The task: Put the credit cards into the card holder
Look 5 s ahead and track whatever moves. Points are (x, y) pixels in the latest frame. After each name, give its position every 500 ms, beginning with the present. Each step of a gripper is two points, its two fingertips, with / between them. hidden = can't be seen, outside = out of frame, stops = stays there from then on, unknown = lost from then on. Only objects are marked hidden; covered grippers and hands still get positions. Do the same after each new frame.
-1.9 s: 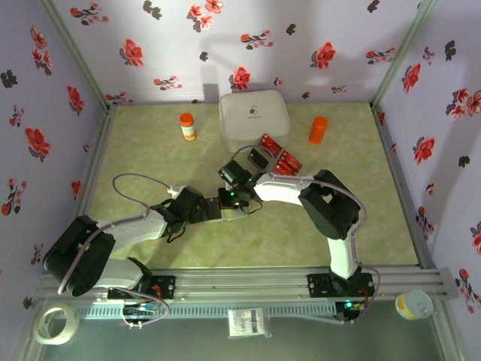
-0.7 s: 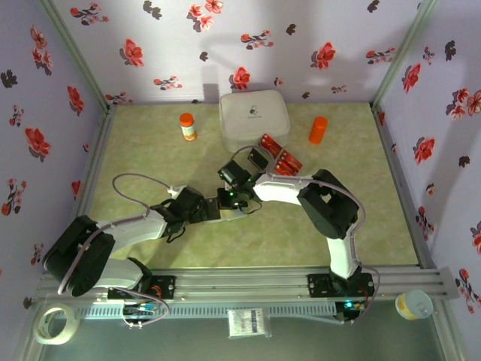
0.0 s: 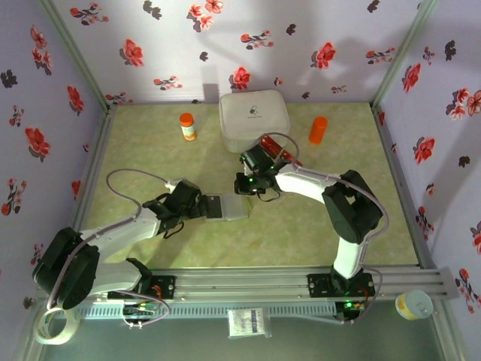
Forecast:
robot's left gripper: (177, 209)/(203, 203) (193, 201)/(218, 197) (200, 204)/(225, 201) (201, 207)/(226, 205) (201, 209)/(224, 207) (201, 209)/(224, 207) (201, 209)/(224, 207) (200, 208)/(224, 207) (182, 205)/(207, 200) (176, 206)/(200, 199) (178, 211)/(202, 206)
robot's right gripper: (237, 190)/(238, 190) (236, 193)/(237, 193) (237, 196)/(237, 196) (232, 197)/(232, 197) (230, 196)/(233, 196) (231, 194)/(240, 195) (229, 195)/(235, 196) (226, 195)/(233, 196) (211, 195)/(224, 197) (203, 199)/(216, 202) (202, 196)/(215, 200)

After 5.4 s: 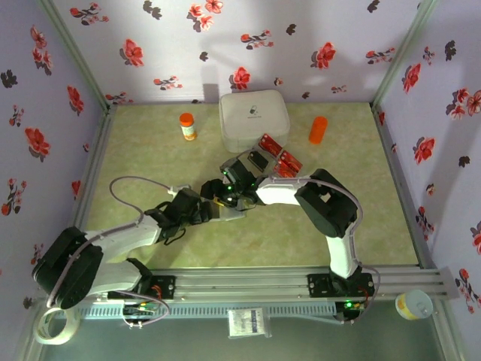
robot's right gripper: (202, 195)/(214, 201) (210, 189)/(220, 193) (220, 196)/(220, 196) (218, 201)/(218, 201) (218, 201)/(218, 201) (217, 200)/(218, 200) (221, 203)/(221, 203) (219, 204)/(219, 204) (217, 205)/(217, 205) (217, 205)/(217, 205) (227, 186)/(230, 186)

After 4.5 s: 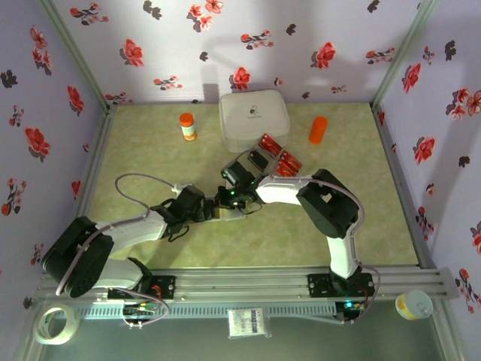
robot's right gripper: (217, 205)/(217, 205) (223, 192)/(224, 193) (263, 175)/(273, 175) (280, 170)/(289, 167) (284, 170)/(292, 167) (286, 168)/(287, 167) (282, 168)/(284, 168) (280, 169)/(282, 168) stops

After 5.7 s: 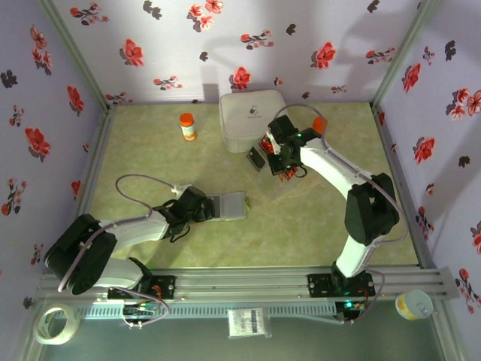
red credit card: (286, 167) (255, 177) (235, 186) (225, 195) (221, 197) (219, 198) (223, 198) (226, 198) stops
robot's right gripper: (279, 167)/(279, 167) (263, 161)/(264, 161) (233, 192)/(233, 192) (226, 194)/(226, 194) (224, 197)/(224, 197) (224, 196)/(224, 196) (231, 194)/(231, 194) (232, 197)/(232, 197) stops

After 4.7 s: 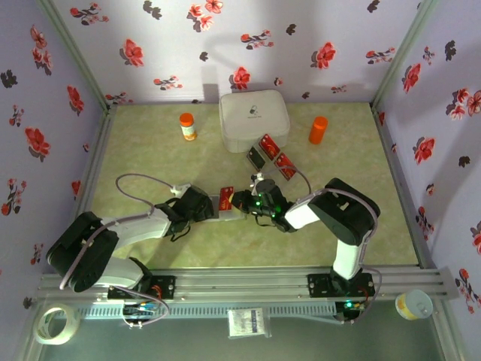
red credit card: (226, 199) (226, 201) (225, 204) (224, 205) (223, 206) (221, 207) (219, 207) (219, 207) (215, 207) (210, 207) (210, 207)
robot's right gripper: (231, 199)/(231, 199) (230, 201)/(230, 201) (231, 204)/(231, 205) (230, 206)/(230, 206) (231, 207)/(231, 207) (228, 208)/(228, 208) (224, 207)/(226, 208) (226, 204)/(229, 205) (222, 205)/(222, 205) stops

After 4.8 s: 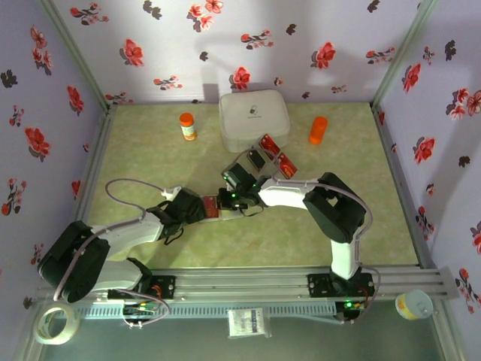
robot's left gripper: (174, 216)/(198, 208) (173, 216)/(197, 208) (173, 216)/(197, 208) (173, 216)/(197, 208) (173, 216)/(197, 208) (173, 216)/(197, 208) (174, 216)/(198, 208) (170, 219)/(195, 211) (171, 210)/(196, 201) (181, 204)/(205, 196) (187, 203)/(211, 195)
robot's right gripper: (219, 205)/(220, 205) (217, 203)/(217, 203) (214, 204)/(215, 204) (216, 199)/(217, 199) (218, 204)/(218, 204) (217, 204)/(217, 204) (222, 196)/(232, 196) (238, 201)/(252, 200) (247, 202)/(247, 202) (252, 206)/(253, 206) (260, 205)/(260, 205)

